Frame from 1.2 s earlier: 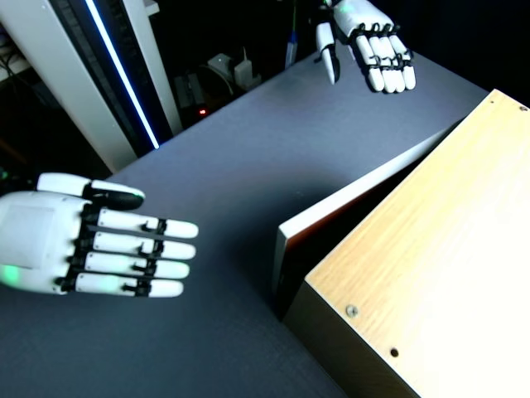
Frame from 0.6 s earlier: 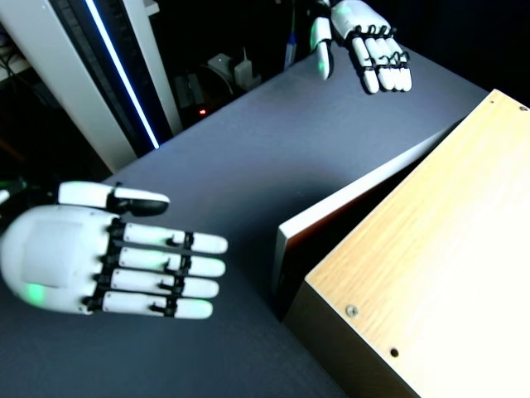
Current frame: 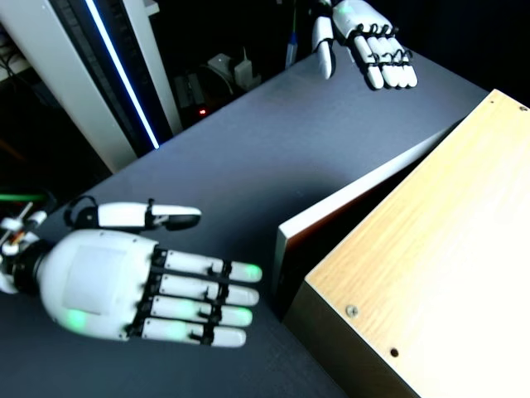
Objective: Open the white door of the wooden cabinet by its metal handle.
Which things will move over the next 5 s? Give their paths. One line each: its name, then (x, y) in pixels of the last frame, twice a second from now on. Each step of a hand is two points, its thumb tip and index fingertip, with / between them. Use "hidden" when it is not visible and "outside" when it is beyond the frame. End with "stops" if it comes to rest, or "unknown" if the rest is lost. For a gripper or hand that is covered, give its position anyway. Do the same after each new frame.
white cabinet door with brown inner face: (355, 213) (355, 213) (355, 213) (349, 199) (343, 181) (345, 163) (348, 145) (355, 130) (362, 125) (365, 123) (368, 121)
left robot hand: (199, 215)/(260, 273) (219, 221)/(281, 276) (224, 223)/(289, 278) (224, 196)/(293, 243) (209, 163)/(280, 192) (210, 138)/(280, 156) (212, 113)/(280, 119) (223, 87)/(289, 82) (233, 77)/(298, 64) (238, 72)/(301, 56) (243, 67)/(304, 48)
right robot hand: (327, 77)/(378, 87) (326, 78)/(378, 89) (325, 78)/(375, 89) (324, 78)/(375, 89) (325, 76)/(377, 87) (328, 76)/(381, 87) (331, 76)/(386, 86) (335, 72)/(391, 83) (345, 63)/(388, 77) (356, 61)/(397, 75) (363, 63)/(404, 77)

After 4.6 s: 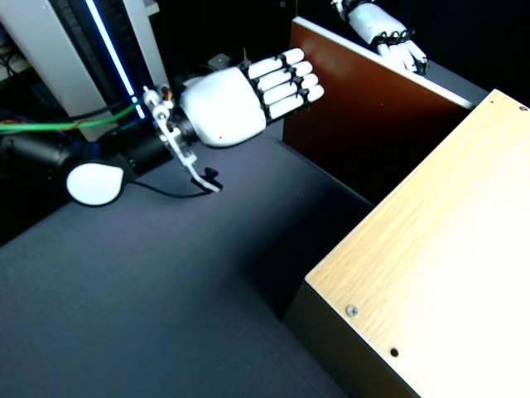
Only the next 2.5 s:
left robot hand: (239, 70)/(301, 55) (244, 66)/(305, 46) (246, 61)/(306, 42) (241, 59)/(303, 39) (234, 71)/(303, 56) (212, 134)/(286, 150)
right robot hand: (358, 61)/(399, 75) (364, 64)/(406, 78) (364, 65)/(405, 79) (364, 66)/(404, 80) (363, 65)/(404, 79) (367, 66)/(421, 81)

